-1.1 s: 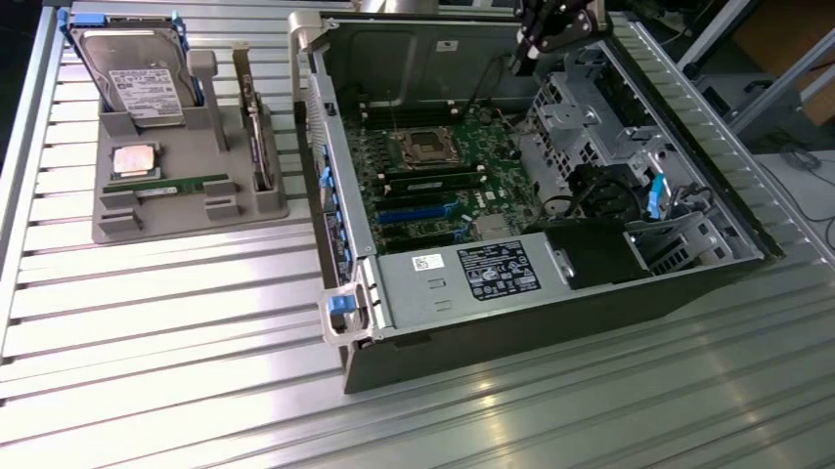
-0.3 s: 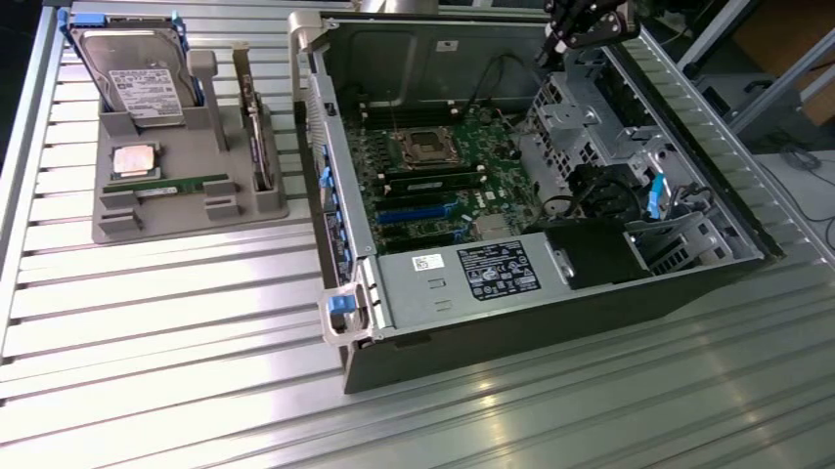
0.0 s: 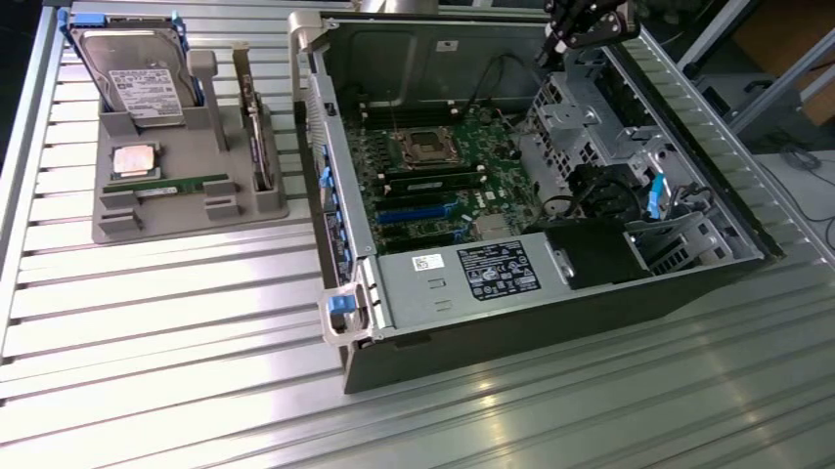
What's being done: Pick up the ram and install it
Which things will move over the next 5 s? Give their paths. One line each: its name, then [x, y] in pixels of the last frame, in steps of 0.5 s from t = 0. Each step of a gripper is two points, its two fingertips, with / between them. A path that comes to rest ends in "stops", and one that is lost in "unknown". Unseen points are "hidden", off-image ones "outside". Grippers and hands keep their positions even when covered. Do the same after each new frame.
robot gripper: [547, 70]/[539, 64] [547, 70]/[539, 64] [547, 71]/[539, 64] [547, 72]/[540, 65] [547, 73]/[542, 66] [547, 75]/[543, 68] [547, 77]/[545, 69] [547, 79]/[546, 71] [547, 82]/[548, 73] stops

